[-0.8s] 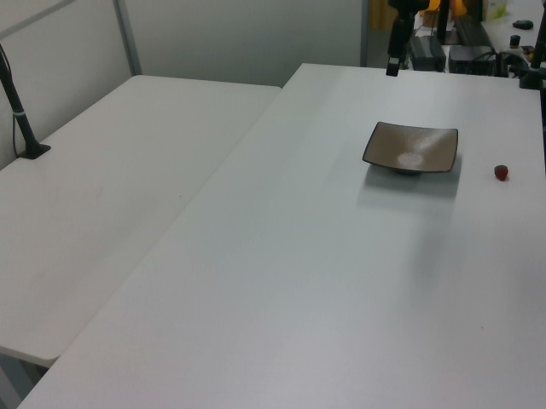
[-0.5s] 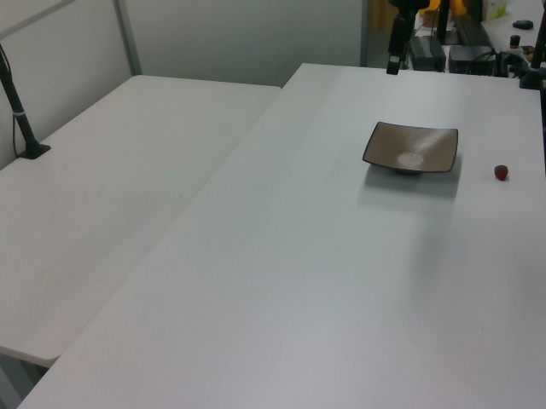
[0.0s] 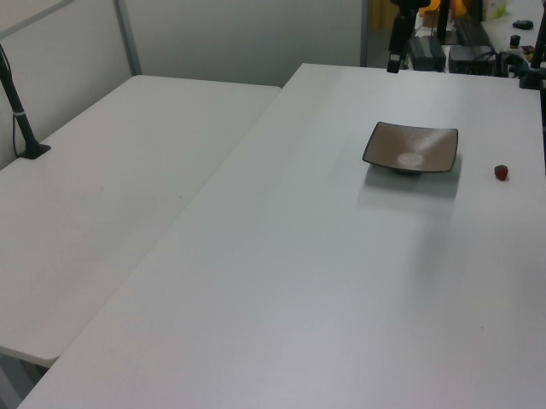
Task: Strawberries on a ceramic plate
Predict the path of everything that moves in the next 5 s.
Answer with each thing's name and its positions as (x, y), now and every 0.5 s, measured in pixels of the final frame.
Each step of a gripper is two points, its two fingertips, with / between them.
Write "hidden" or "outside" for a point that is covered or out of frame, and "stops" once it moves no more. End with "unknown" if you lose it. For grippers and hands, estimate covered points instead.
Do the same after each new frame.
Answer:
red strawberry: (501, 172) (501, 172) (501, 172) (501, 172) (501, 172) (501, 172) (501, 172) (501, 172) (501, 172) (500, 172) (498, 145)
gripper: (399, 60)/(393, 73) (410, 62)/(412, 77) (448, 71)/(461, 84) (477, 83)/(495, 95) (487, 105)/(514, 115) (491, 127)/(516, 139) (495, 142)/(520, 154) (491, 161)/(515, 174) (494, 167)/(511, 176) (498, 171)/(506, 175) (499, 153)/(508, 157)

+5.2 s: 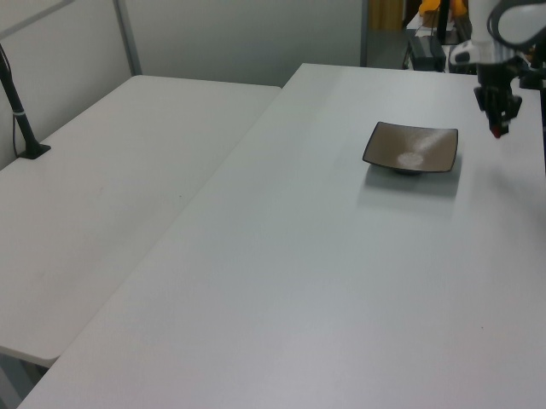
red strawberry: (497, 131) (490, 76) (468, 63) (433, 91) (417, 124) (407, 147) (406, 154) stops
gripper: (496, 130)/(504, 134) (489, 75)/(498, 78) (467, 61)/(474, 63) (430, 92)/(436, 96) (415, 125)/(421, 129) (407, 147)/(412, 152) (403, 144)/(416, 157) (401, 101)/(407, 117) (420, 55)/(425, 70) (418, 63)/(419, 79) (399, 73)/(399, 91)

